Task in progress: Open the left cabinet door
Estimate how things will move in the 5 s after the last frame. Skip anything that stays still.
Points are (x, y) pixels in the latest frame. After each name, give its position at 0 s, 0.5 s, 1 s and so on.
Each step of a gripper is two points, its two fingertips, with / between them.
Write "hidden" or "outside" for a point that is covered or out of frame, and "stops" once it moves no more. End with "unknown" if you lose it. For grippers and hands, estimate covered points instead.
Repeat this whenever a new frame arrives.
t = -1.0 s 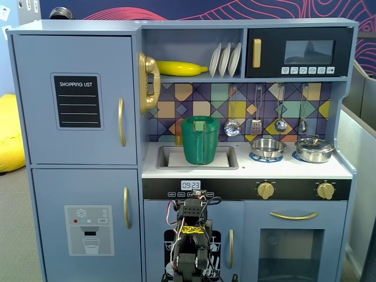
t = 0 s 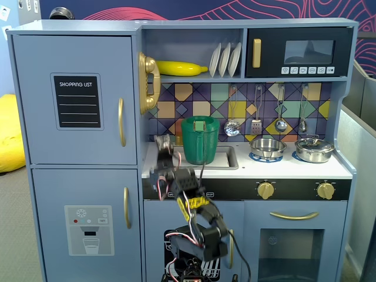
blue cabinet door with shopping list: (78, 100) (78, 100) (78, 100) (74, 103) (70, 106) (67, 108) (66, 108) (62, 109) (46, 114) (39, 116) (39, 116)
gripper: (158, 182)/(158, 182) (142, 142)/(140, 142) (128, 132)/(126, 133) (105, 125)/(103, 127) (96, 145)/(95, 146) (126, 143)/(126, 143) (137, 150)/(137, 150) (96, 156)/(96, 157) (82, 163)/(82, 163) (174, 194)/(174, 194) (198, 249)/(197, 249)

